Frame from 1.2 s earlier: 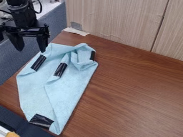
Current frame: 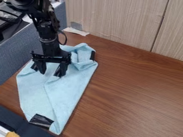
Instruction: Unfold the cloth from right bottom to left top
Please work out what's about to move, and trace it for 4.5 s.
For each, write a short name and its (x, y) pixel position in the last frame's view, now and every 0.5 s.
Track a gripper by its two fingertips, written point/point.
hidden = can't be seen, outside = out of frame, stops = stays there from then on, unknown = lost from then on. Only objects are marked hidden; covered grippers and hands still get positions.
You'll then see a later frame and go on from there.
light blue cloth with black tape: (54, 82) (50, 82) (47, 81) (48, 81) (52, 82) (55, 83) (58, 85) (62, 86) (63, 87) (63, 87)
black robot gripper: (43, 74)/(63, 76) (48, 75)/(58, 76) (50, 70)/(54, 71) (59, 59)/(64, 60) (90, 62)/(95, 63) (92, 67)/(102, 68) (93, 72)/(109, 73) (95, 77)/(116, 78) (88, 64)/(111, 65) (77, 54)/(101, 55)

